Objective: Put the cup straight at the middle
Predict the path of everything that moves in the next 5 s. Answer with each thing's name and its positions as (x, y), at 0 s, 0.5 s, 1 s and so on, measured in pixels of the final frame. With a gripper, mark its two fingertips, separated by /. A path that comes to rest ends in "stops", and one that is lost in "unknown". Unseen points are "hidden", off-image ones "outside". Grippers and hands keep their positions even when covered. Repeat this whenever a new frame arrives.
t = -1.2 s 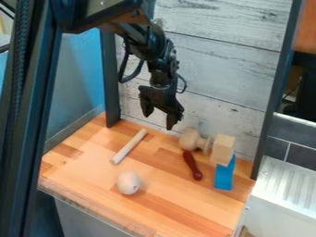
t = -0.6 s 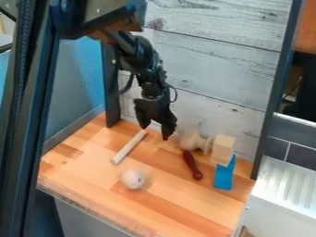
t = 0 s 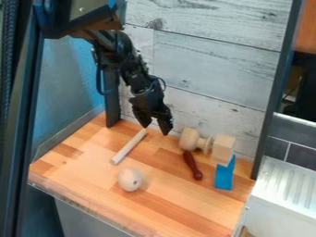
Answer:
wooden egg cup: (195, 142) (195, 142) (195, 142) (195, 142) (197, 142) (195, 142) (177, 140) (165, 137) (160, 137) (165, 142) (177, 152)
dark red wooden pestle: (192, 165) (192, 165) (192, 165) (192, 165) (192, 165) (191, 165) (186, 167) (167, 183) (159, 191) stops
black robot gripper: (145, 128)/(165, 136) (151, 129)/(169, 134) (159, 131)/(177, 134) (170, 133)/(187, 135) (179, 138)/(194, 141) (183, 141)/(193, 145) (169, 136)/(178, 140) (162, 131)/(169, 137) (160, 133)/(166, 139) (161, 135)/(168, 143) (159, 133)/(174, 145)

